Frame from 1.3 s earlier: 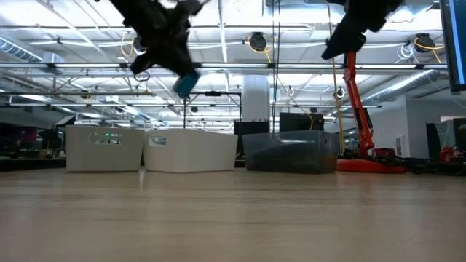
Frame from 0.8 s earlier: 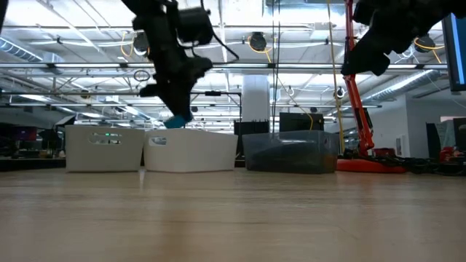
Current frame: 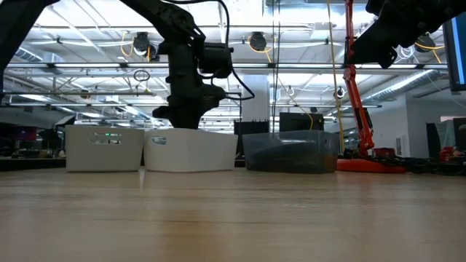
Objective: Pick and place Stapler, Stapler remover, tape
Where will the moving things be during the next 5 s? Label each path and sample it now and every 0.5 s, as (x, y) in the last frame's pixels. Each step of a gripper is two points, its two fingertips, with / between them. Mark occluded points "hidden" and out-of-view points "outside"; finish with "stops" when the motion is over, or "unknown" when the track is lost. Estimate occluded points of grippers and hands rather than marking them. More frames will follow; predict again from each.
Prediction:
robot's left gripper: (187, 147)/(189, 147) (185, 148)/(191, 146) (186, 129)/(196, 124) (179, 37)/(185, 26) outside (137, 1)/outside (113, 21)/outside (98, 42)/(86, 25) (103, 55)/(92, 43) (102, 63)/(89, 52) (102, 63)/(89, 51)
robot's right gripper: (353, 50)/(349, 63) (352, 50)/(349, 63) (352, 50)/(349, 63) (352, 50)/(350, 63) (363, 43)/(359, 57) (371, 58)/(365, 74) (384, 51)/(377, 67) (393, 54)/(385, 70) (374, 76)/(367, 92) stops

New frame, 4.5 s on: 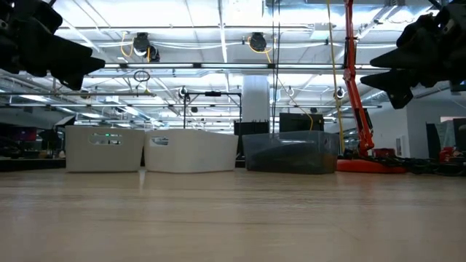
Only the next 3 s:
robot's right gripper: (372, 76)/(364, 92) (372, 79)/(364, 91) (369, 56)/(359, 71) (369, 49)/(359, 64) stops

